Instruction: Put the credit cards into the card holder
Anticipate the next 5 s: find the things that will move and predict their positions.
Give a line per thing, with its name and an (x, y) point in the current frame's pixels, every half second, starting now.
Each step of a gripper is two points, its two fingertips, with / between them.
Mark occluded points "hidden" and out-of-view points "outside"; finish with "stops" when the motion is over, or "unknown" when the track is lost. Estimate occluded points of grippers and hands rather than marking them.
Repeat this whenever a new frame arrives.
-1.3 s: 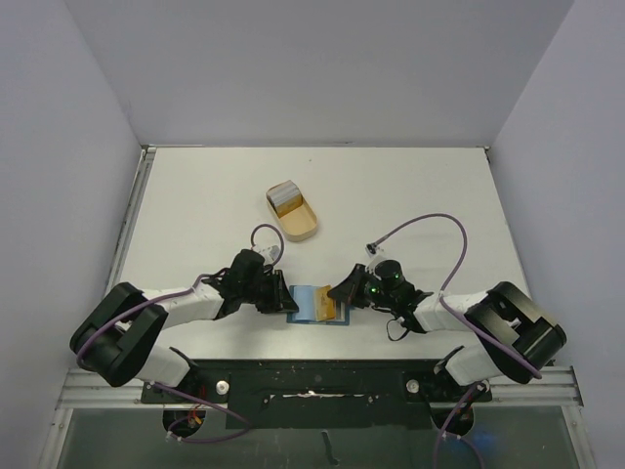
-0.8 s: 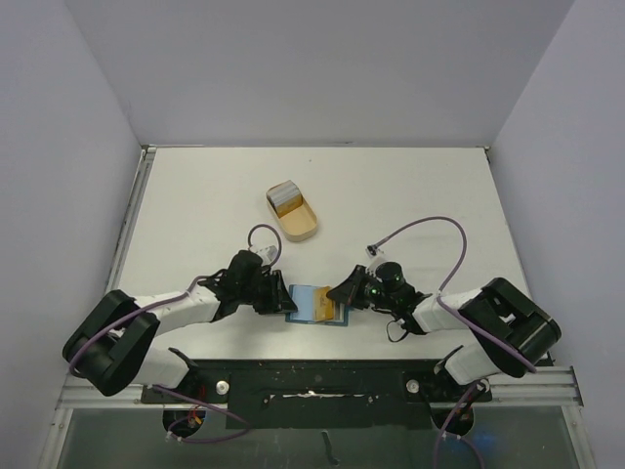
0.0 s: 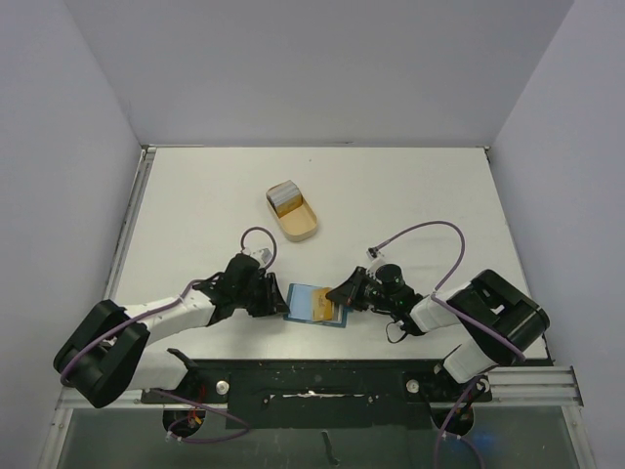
gold credit card: (322, 304) (321, 305) (320, 305) (319, 306) (317, 306) (310, 305) stops
robot's left gripper: (283, 312)/(288, 311) (290, 317)/(293, 316) (291, 318)/(294, 317) (291, 316)/(294, 315) (292, 313)/(295, 312) (293, 312)/(296, 312) (291, 311)/(295, 310) (288, 304)/(295, 302) (289, 300)/(297, 297) (292, 303)/(300, 300) (299, 299)/(302, 298)
robot's right gripper: (327, 296)/(327, 296) (327, 294)/(327, 294) (321, 296)/(323, 297) (316, 290)/(329, 293) (309, 293)/(322, 296) (307, 297)/(317, 300) (309, 300)/(315, 302) (314, 298)/(318, 298) (315, 302)/(315, 302) stops

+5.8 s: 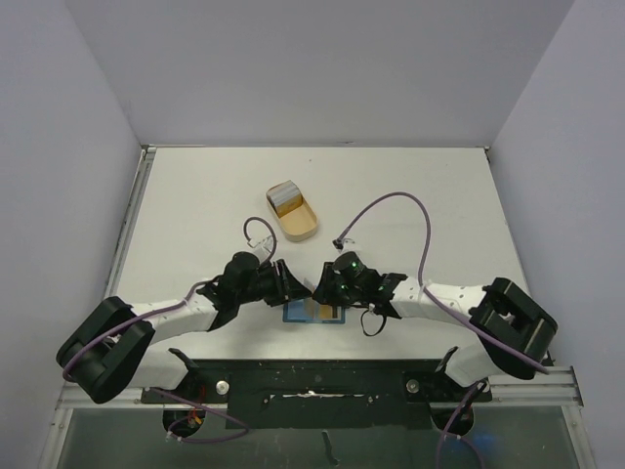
gold credit card: (311, 299) (324, 301) stops
robot's left gripper: (306, 295)/(311, 293) (321, 296)/(326, 295) (324, 290)/(329, 289) (312, 277)/(319, 277) (289, 225)/(306, 229) (274, 188)/(289, 196) (274, 191)/(286, 202) stops
robot's right gripper: (314, 296)/(318, 296) (334, 281)/(345, 283) (343, 281)/(356, 284) (344, 289)/(357, 291) (343, 289)/(357, 291) (342, 289)/(356, 291) (339, 288)/(354, 288) stops

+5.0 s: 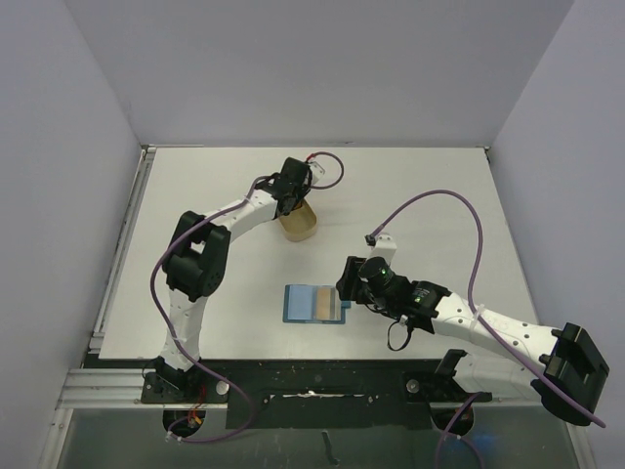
gold credit card: hidden hidden hidden hidden hidden (294, 232) (298, 264) (305, 285) (311, 299) (308, 300) (308, 304)
robot's left gripper: (276, 195)/(282, 201) (279, 197)/(281, 199) (285, 197)/(286, 199) (286, 195)/(286, 195) (291, 188)/(291, 188) (290, 227)/(290, 227) (291, 268)/(291, 268) (297, 289)/(297, 289) (305, 304)/(305, 304) (301, 303)/(301, 303) (299, 309)/(299, 309)
robot's right gripper: (338, 285)/(354, 286) (338, 284)/(354, 285) (338, 285)/(354, 286) (338, 284)/(354, 285) (335, 283)/(351, 284) (335, 285)/(349, 287) (335, 294)/(347, 294) (337, 298)/(344, 298) (340, 301)/(344, 301) stops

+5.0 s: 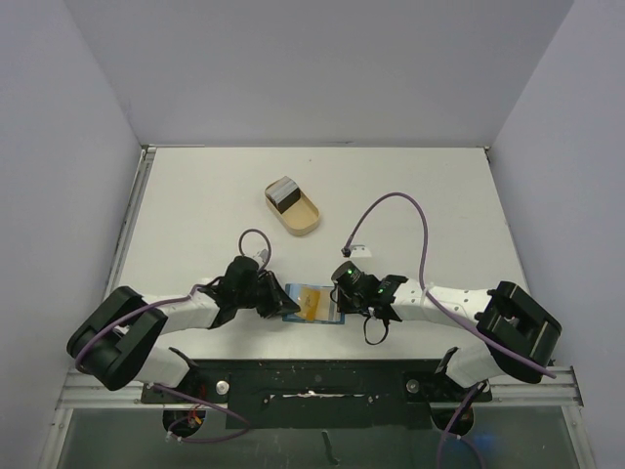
gold credit card: (308, 304) (309, 304) (315, 302) (317, 303) (319, 303) (326, 303) (329, 303) stops
robot's left gripper: (299, 309)/(299, 309) (300, 308)/(300, 308) (307, 307)/(307, 307) (303, 304)/(308, 302) (304, 305)/(308, 303) (315, 305)/(318, 304) (322, 306)/(325, 305) (320, 291)/(327, 290) (289, 229)/(305, 232) (272, 194)/(287, 200) (280, 183)/(293, 192)
robot's right gripper: (338, 303)/(342, 303) (339, 303)/(342, 303) (336, 303)/(340, 303) (339, 303)/(343, 303) (339, 303)/(343, 303) (340, 305)/(343, 305) (339, 305)/(343, 305) (343, 299)/(353, 300) (346, 292)/(362, 294) stops

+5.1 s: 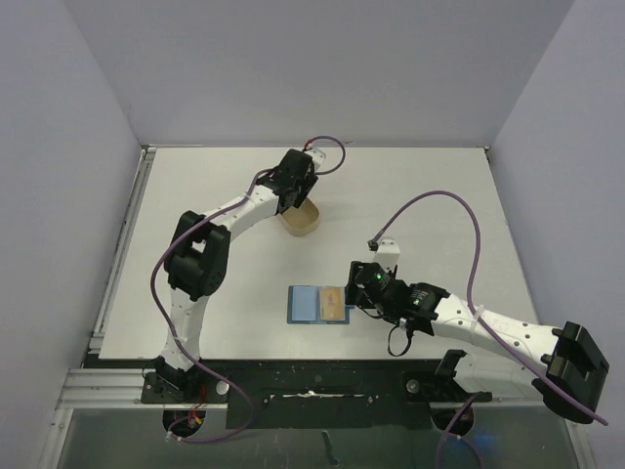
black credit card: hidden hidden hidden hidden hidden hidden (308, 218) (318, 243) (320, 246) (319, 249) (318, 253)
robot's left gripper: (280, 184)/(293, 192) (277, 189)/(287, 197) (280, 191)/(284, 195) (284, 190)/(286, 192) (290, 193)/(290, 193) (297, 197)/(297, 197) (304, 220)/(304, 220) (311, 242)/(311, 242) (312, 247)/(312, 247) (310, 254)/(310, 254) (309, 254)/(309, 254)
robot's right gripper: (347, 289)/(364, 290) (348, 289)/(366, 290) (349, 289)/(367, 289) (349, 288)/(367, 289) (349, 287)/(367, 288) (346, 285)/(364, 286) (338, 266)/(353, 269) (332, 256)/(342, 259) (330, 252)/(338, 255) (329, 248)/(332, 250) (328, 249)/(329, 250)

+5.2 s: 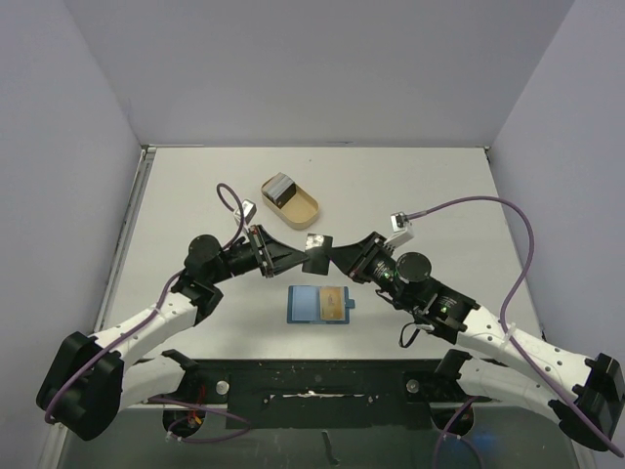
black credit card: (317, 254) (316, 256) (323, 273) (327, 294) (326, 301) stops
robot's left gripper: (309, 256)/(309, 256) (308, 259)/(308, 256) (294, 273)/(302, 268) (287, 294)/(290, 292) (289, 302)/(291, 301) (288, 308)/(290, 307) (289, 307)/(290, 306) (292, 309)/(293, 308) stops
robot's right gripper: (327, 249)/(328, 250) (326, 251)/(326, 251) (331, 268)/(331, 268) (332, 289)/(332, 289) stops

